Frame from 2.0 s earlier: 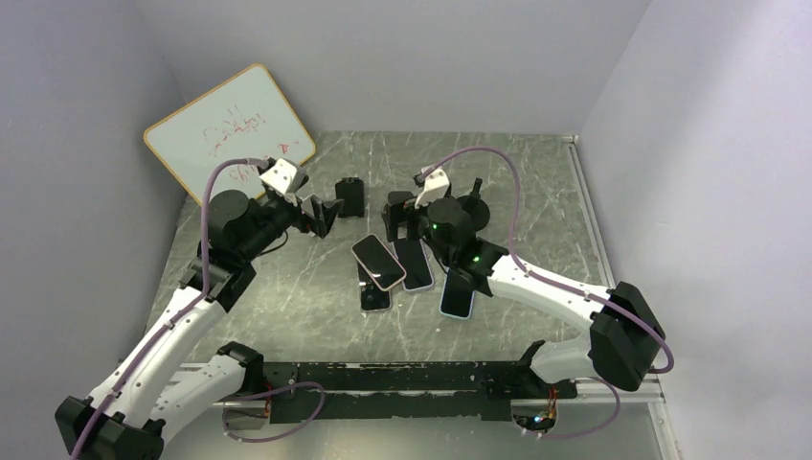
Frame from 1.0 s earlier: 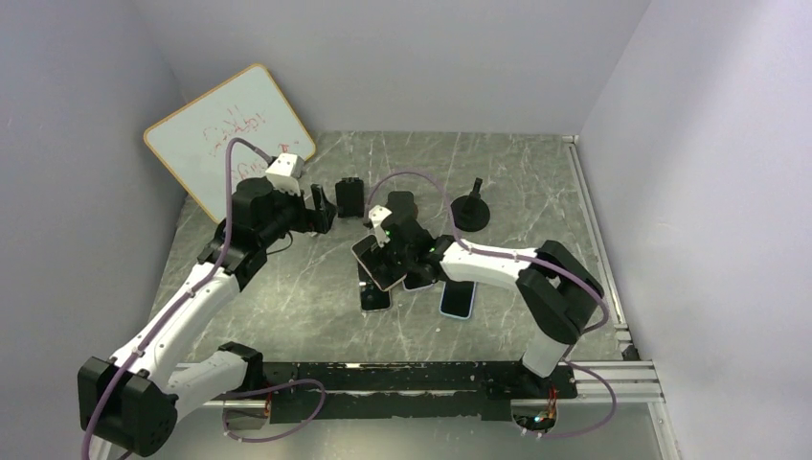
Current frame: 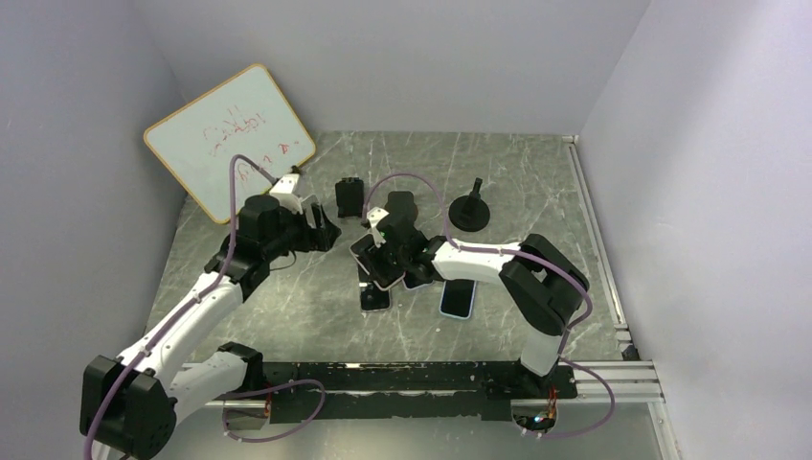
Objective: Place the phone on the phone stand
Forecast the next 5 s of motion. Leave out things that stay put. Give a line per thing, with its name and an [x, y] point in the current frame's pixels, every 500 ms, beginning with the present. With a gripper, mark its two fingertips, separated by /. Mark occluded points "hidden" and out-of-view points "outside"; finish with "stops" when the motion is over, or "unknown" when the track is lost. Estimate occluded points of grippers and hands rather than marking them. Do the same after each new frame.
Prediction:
phone with pink case: [378, 262] [378, 262] [378, 262] [377, 260] [377, 260] [378, 262] [380, 266] [382, 272] [382, 273] [381, 268] [366, 233]
robot's left gripper: [310, 227]/[338, 229] [324, 260]/[347, 258] [327, 258]/[349, 256] [327, 260]/[349, 257] [327, 260]/[349, 257] [329, 262]/[350, 260] [334, 268]/[352, 265] [349, 263]/[359, 257] [354, 265]/[358, 262] [358, 253]/[359, 253] [353, 208]/[354, 209]
robot's right gripper: [375, 274]/[390, 261] [371, 275]/[390, 259] [370, 275]/[391, 258] [369, 274]/[395, 253] [367, 271]/[390, 252] [368, 270]/[390, 253] [369, 277]/[390, 260] [369, 284]/[389, 266] [369, 284]/[388, 266] [365, 285]/[388, 263] [383, 239]/[412, 217]

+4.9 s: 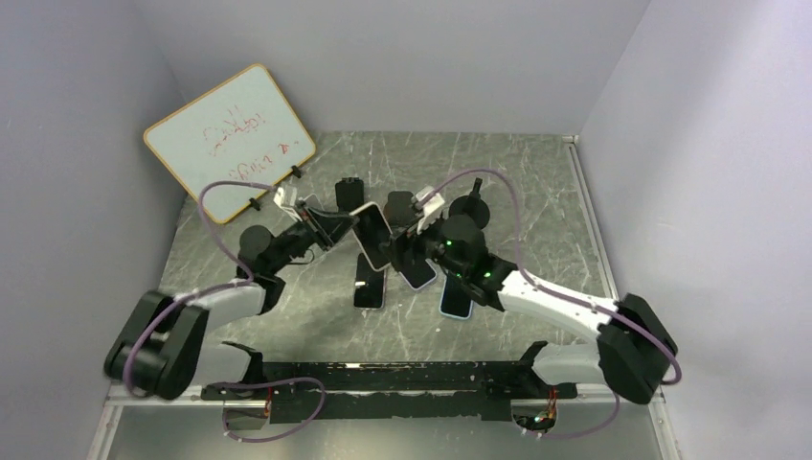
phone with pink case: [373, 236] [319, 207] [311, 208] [309, 197] [310, 202] stops
robot's left gripper: [356, 216]/[357, 216] [306, 188]/[308, 189] [296, 191]/[299, 193] [292, 178]/[294, 179] [294, 184]/[296, 185] [294, 185]/[296, 186] [293, 187]/[295, 188] [294, 186]/[296, 187] [289, 191]/[300, 196] [254, 159]/[282, 165] [289, 169]/[317, 178]
robot's right gripper: [379, 247]/[407, 224] [387, 239]/[417, 219] [384, 242]/[412, 220] [383, 247]/[410, 224] [383, 248]/[410, 224] [383, 248]/[410, 224] [384, 249]/[411, 225] [384, 250]/[412, 227] [387, 251]/[416, 231] [399, 268]/[428, 251] [401, 273]/[430, 255]

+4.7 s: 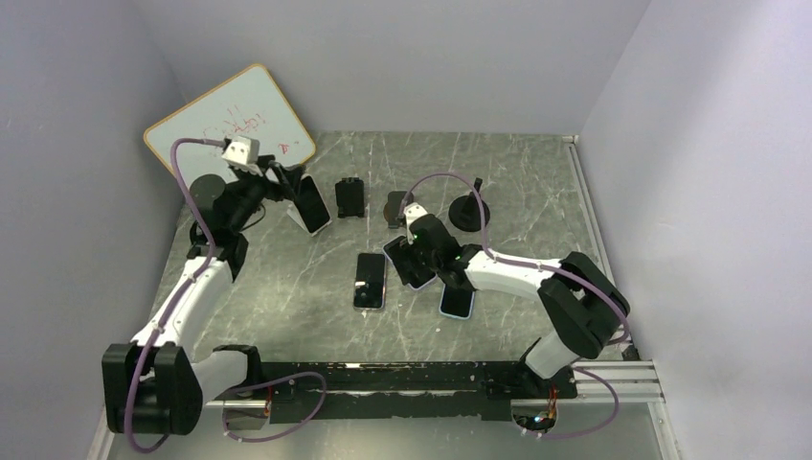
phone with lavender case: [411, 263] [411, 263] [411, 263] [412, 263] [411, 257] [407, 250] [403, 243] [393, 189] [372, 164] [352, 165] [341, 169]
robot's left gripper: [272, 156]/[301, 164] [305, 185]/[335, 193] [327, 212]/[354, 215] [346, 226]/[373, 230] [361, 234]/[385, 236] [380, 231]/[399, 234] [398, 225]/[400, 225] [395, 178]/[396, 180] [352, 145]/[353, 147] [351, 154]/[352, 155] [335, 147]/[335, 149]
robot's right gripper: [398, 269]/[428, 251] [400, 274]/[429, 255] [398, 279]/[426, 260] [401, 274]/[422, 260] [403, 269]/[426, 259] [395, 262]/[417, 251] [394, 260]/[416, 249] [387, 248]/[417, 230] stops

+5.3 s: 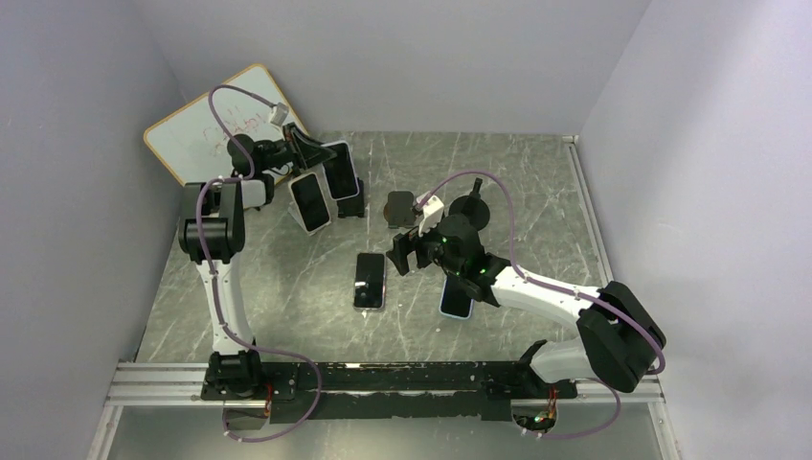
phone with lavender case: [340, 170] [346, 176] [348, 178] [349, 179] stops
robot's left gripper: [337, 153]/[338, 154] [344, 159]/[344, 160] [347, 161]/[347, 162] [349, 161]/[349, 163] [350, 162]/[351, 164] [349, 159]/[352, 166] [346, 161]/[349, 168] [331, 158]/[332, 165] [315, 124]/[316, 133] [313, 63]/[320, 77] [350, 153]/[353, 162]

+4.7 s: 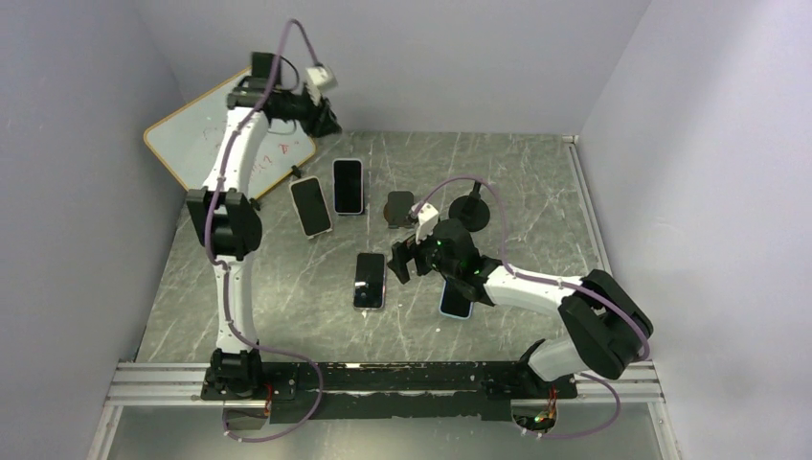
robot's left gripper: [338, 119]/[343, 129] [347, 157]/[350, 164] [348, 163]/[349, 168] [349, 164]/[350, 168] [344, 160]/[345, 162] [344, 155]/[345, 157] [343, 153]/[344, 156] [344, 155]/[345, 157] [344, 157]/[345, 159] [346, 161]/[347, 163] [336, 151]/[342, 164]

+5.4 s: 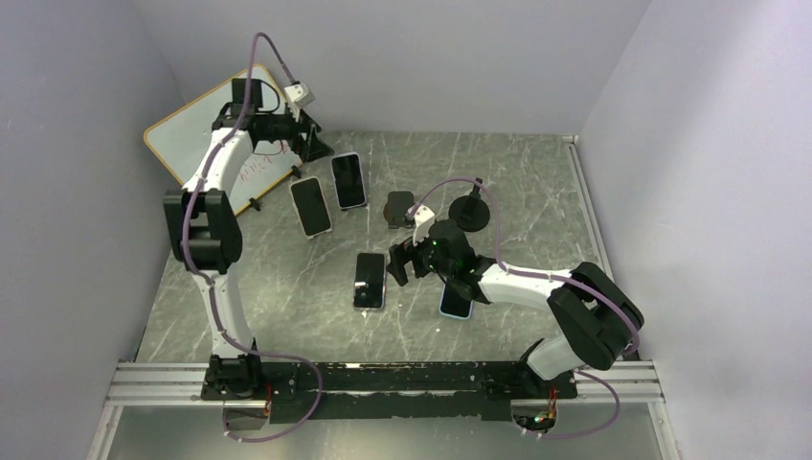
phone with light blue case: [458, 290] [458, 290] [458, 290] [458, 290] [458, 290] [458, 290] [458, 290] [457, 290] [454, 289] [444, 285] [436, 277]
robot's left gripper: [322, 130]/[334, 151] [266, 94]/[300, 105] [292, 119]/[325, 129] [302, 123]/[334, 135] [307, 125]/[338, 139] [345, 142]/[372, 160] [372, 169]/[397, 187] [376, 185]/[400, 203] [379, 197]/[403, 214] [398, 217]/[420, 233] [409, 226]/[429, 241]
robot's right gripper: [386, 267]/[412, 248] [368, 262]/[399, 245] [417, 235]/[453, 235] [454, 250]/[489, 259] [450, 256]/[484, 265] [451, 259]/[484, 267] [445, 258]/[478, 264] [445, 263]/[478, 267] [448, 267]/[472, 269] [429, 257]/[456, 256] [422, 252]/[449, 248]

